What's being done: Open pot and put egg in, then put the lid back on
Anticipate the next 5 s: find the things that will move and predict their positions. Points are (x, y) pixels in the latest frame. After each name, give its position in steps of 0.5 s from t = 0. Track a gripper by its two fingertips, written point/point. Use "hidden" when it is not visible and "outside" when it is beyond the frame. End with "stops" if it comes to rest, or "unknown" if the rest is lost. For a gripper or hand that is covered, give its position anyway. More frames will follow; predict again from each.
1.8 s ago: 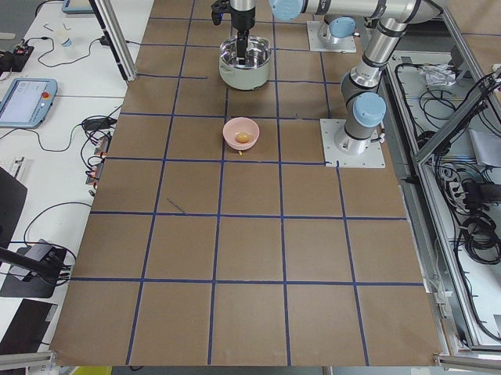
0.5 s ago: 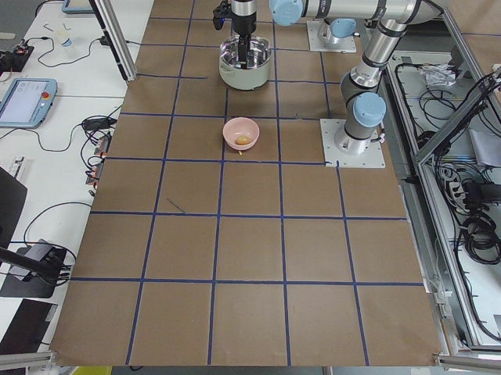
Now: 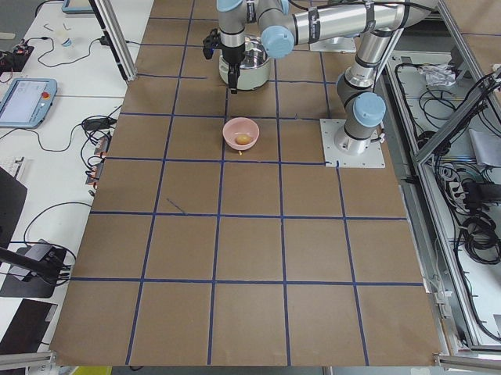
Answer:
glass pot lid: (245, 50) (245, 50) (245, 50) (245, 50) (245, 50) (241, 34) (241, 9) hidden hidden hidden hidden
robot's left gripper: (235, 93)/(238, 76) (233, 117)/(234, 100) (235, 133)/(237, 117) (236, 138)/(239, 122) (236, 139)/(239, 123) (237, 140)/(241, 124) (240, 142)/(244, 126) stops
robot's right gripper: (235, 11)/(237, 1) (238, 40)/(240, 29) (240, 49)/(243, 38) (241, 49)/(243, 40) (243, 47)/(244, 41) (239, 34)/(240, 28) (236, 0)/outside outside stops

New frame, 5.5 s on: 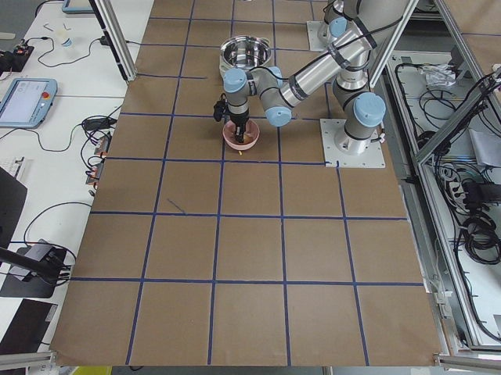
brown egg: (244, 138) (244, 137) (243, 135) (238, 115) (234, 96) (233, 82) (234, 71) (235, 60) hidden hidden hidden
robot's left gripper: (241, 142)/(243, 132) (241, 142)/(243, 133) (241, 141)/(243, 134) (236, 134)/(237, 126) (229, 106)/(231, 98) (231, 70)/(231, 63) (234, 58)/(233, 51) (239, 59)/(237, 52) (235, 61)/(233, 53) stops

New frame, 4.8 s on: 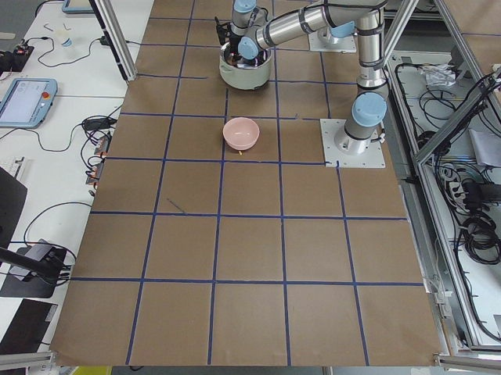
robot's left gripper: (234, 62)/(232, 54) (232, 59)/(227, 44) (232, 63)/(227, 47) (237, 67)/(235, 50) (240, 62)/(242, 46) stops
robot's right gripper: outside outside outside (237, 11)/(238, 5) (237, 39)/(238, 34) (237, 43)/(238, 38) stops

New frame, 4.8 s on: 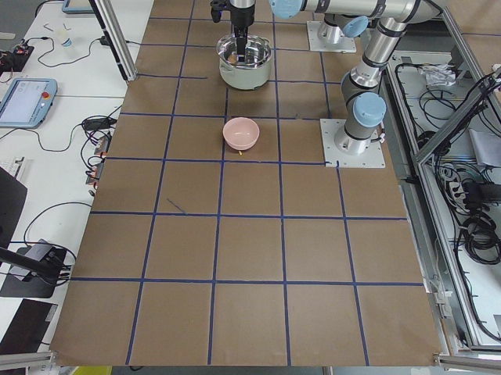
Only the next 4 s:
robot's right gripper: (239, 45)/(241, 39) (240, 45)/(241, 40) (241, 44)/(243, 39) (243, 46)/(245, 41) (243, 46)/(245, 41) (242, 46)/(244, 40) (240, 45)/(243, 37) (227, 20)/(232, 12) outside

